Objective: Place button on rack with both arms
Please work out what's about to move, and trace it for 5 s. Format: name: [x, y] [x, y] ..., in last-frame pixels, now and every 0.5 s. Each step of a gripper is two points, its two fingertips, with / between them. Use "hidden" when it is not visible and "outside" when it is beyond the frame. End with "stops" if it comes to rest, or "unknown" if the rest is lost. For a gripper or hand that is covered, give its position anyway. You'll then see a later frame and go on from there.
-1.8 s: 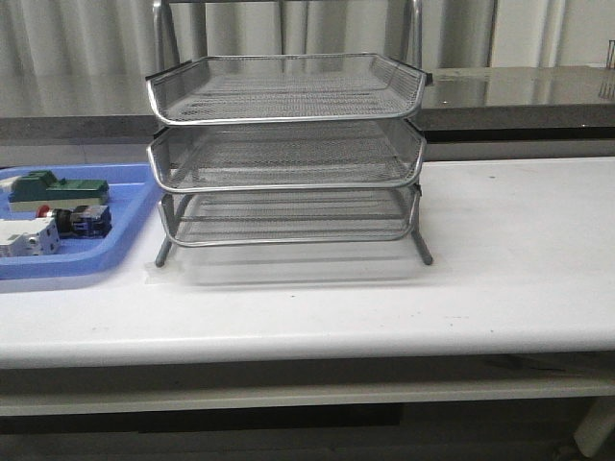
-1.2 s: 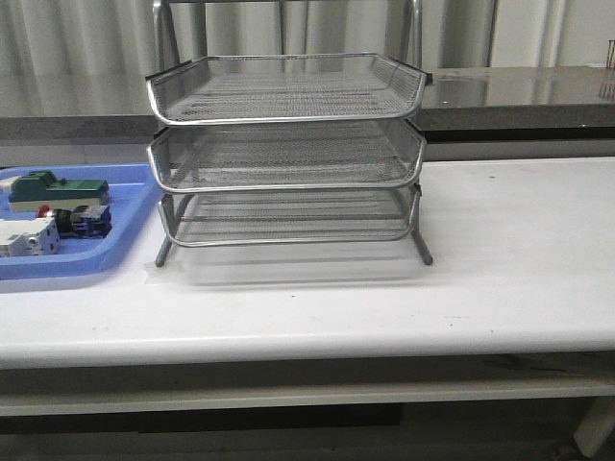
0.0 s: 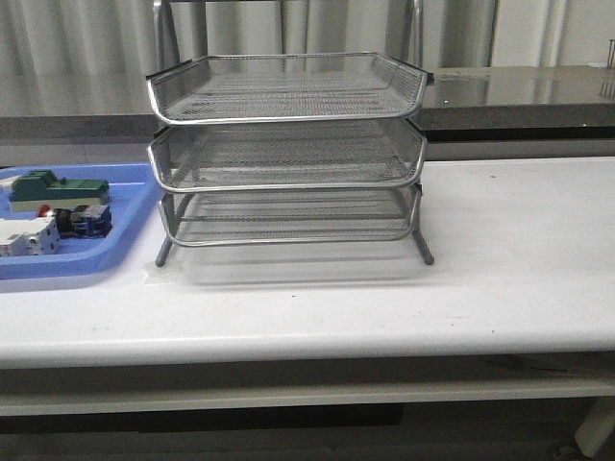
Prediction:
silver mesh sliding tray: [286, 155] [286, 155] [286, 155] [286, 155] [286, 155] [286, 155] [286, 155] [284, 154] [283, 167] [282, 180] [281, 190]
robot's right gripper: outside outside outside [543, 71]/[594, 109] [447, 127]/[479, 163] [402, 144]/[427, 178] [366, 161]/[389, 189] [371, 179]/[379, 189] [384, 215]/[391, 225] [405, 240]/[416, 254] [404, 226]/[439, 264]

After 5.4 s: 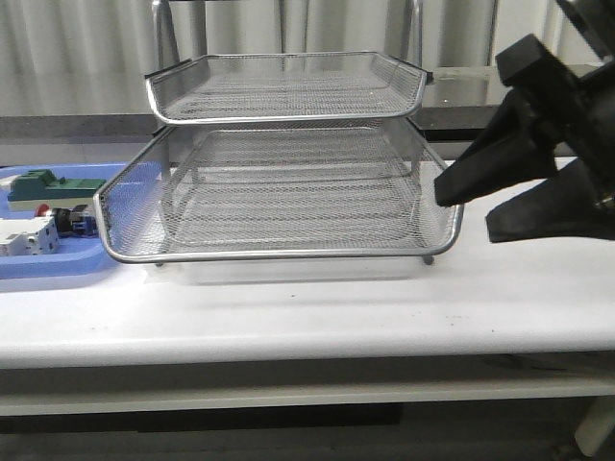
robot's right gripper: [442, 200]/[484, 233] [599, 112]/outside outside outside outside outside stops

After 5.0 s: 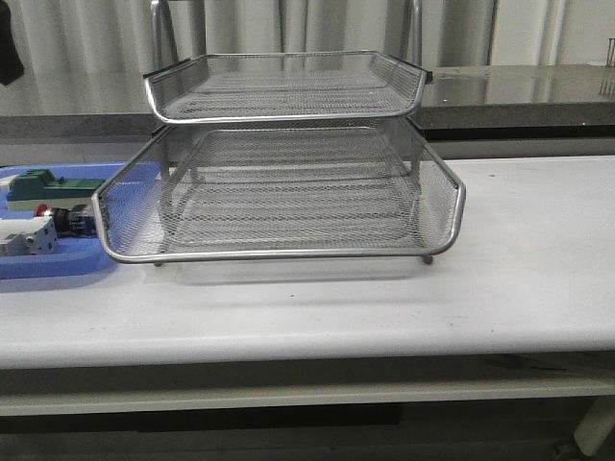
red push button switch: [75, 221] [75, 221] [75, 221] [75, 221] [74, 221] [67, 218] [46, 182] [22, 102] [29, 34] [135, 14] [247, 86]
robot's left gripper: outside [56, 153]/[72, 176] [76, 202]/[89, 225] [81, 220]/[94, 244] [83, 227]/[95, 250] [79, 227]/[87, 243] [63, 194]/[70, 210] [20, 122]/[27, 136] [17, 30]/[30, 45] [161, 19]/[171, 34] [282, 113]/[290, 131]

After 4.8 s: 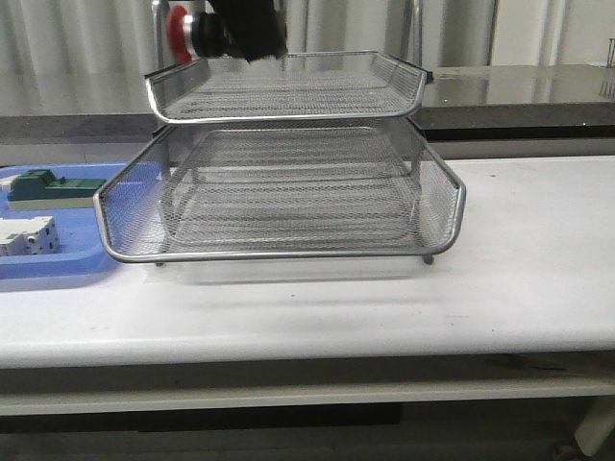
red push button switch: [225, 35] [281, 164] [285, 193] stops
robot's left gripper: [249, 51]/[257, 68] [304, 173]/[312, 192] [306, 200]/[315, 222] [303, 189]/[321, 231] [306, 103]/[339, 137] outside outside outside outside outside outside

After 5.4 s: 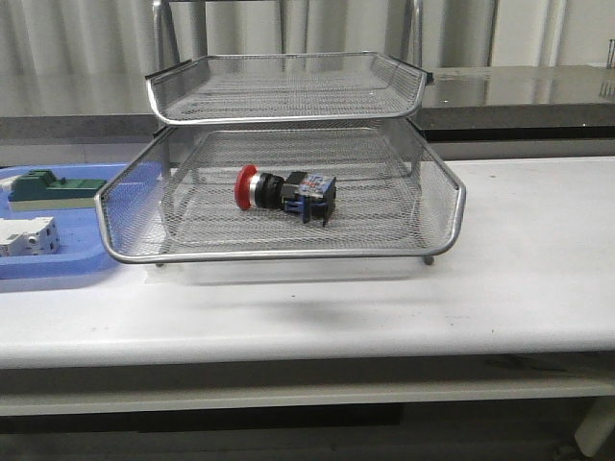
red push button switch: [285, 193] [285, 193] [285, 193] [285, 193] [285, 193] [288, 187] [290, 167] [290, 153] stops
silver mesh sliding tray: [281, 190] [281, 190] [281, 190] [281, 190] [281, 190] [284, 186] [286, 169] [286, 157] stops
robot's right gripper: outside outside outside [441, 291]/[441, 291] [345, 312]/[345, 312] [320, 314]/[320, 314] [327, 271]/[327, 271] [336, 216]/[336, 216] [346, 207]/[346, 207] [501, 130]/[501, 130] outside

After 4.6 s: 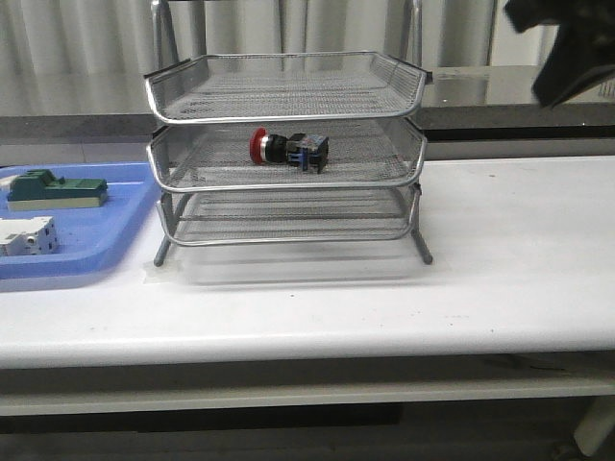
robot's right gripper: [549, 93]/[549, 93] outside outside outside outside outside outside outside stops

